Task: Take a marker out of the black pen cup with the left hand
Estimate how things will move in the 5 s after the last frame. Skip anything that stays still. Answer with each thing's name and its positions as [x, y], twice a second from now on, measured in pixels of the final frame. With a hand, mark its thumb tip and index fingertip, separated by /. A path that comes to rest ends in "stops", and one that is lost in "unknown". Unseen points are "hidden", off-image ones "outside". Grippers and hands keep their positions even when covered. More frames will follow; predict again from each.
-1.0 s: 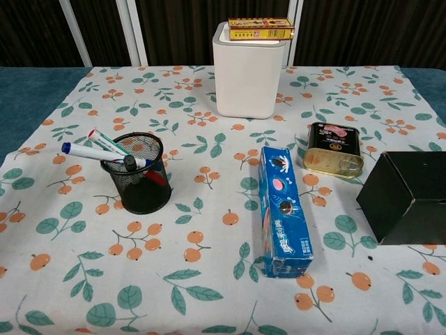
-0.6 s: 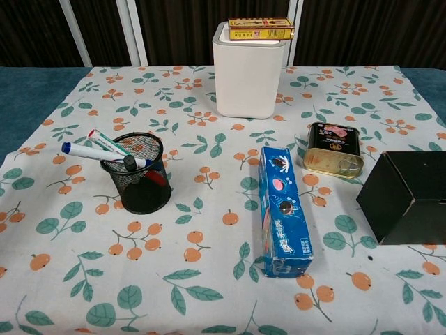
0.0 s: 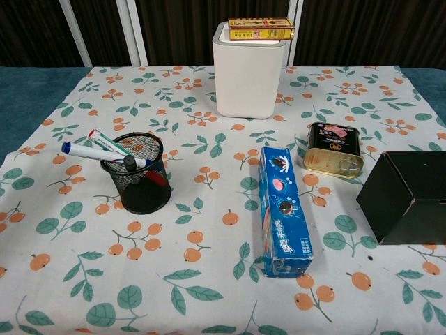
white marker with blue cap: [108, 156] [108, 156] [108, 156] [108, 156] [108, 154] [102, 131] [64, 54] [15, 44] [70, 109] [111, 125] [126, 142]
left robot hand: outside outside [49, 161]/[72, 118] [73, 164]/[82, 141] [76, 158]/[82, 140] [67, 132]/[71, 115] [35, 60]/[35, 36] outside [39, 107]/[40, 92] [82, 122]/[84, 108] [99, 142]/[107, 126]

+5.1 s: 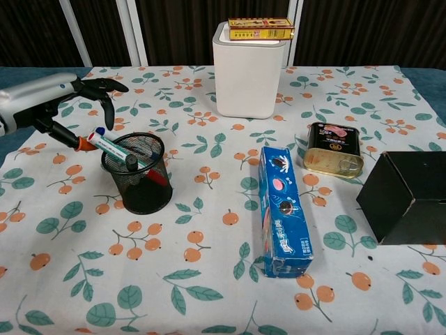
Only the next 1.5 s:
white marker with blue cap: [128, 144] [113, 161] stops
left robot hand: [102, 144]/[110, 128] [81, 146]/[93, 126] outside outside

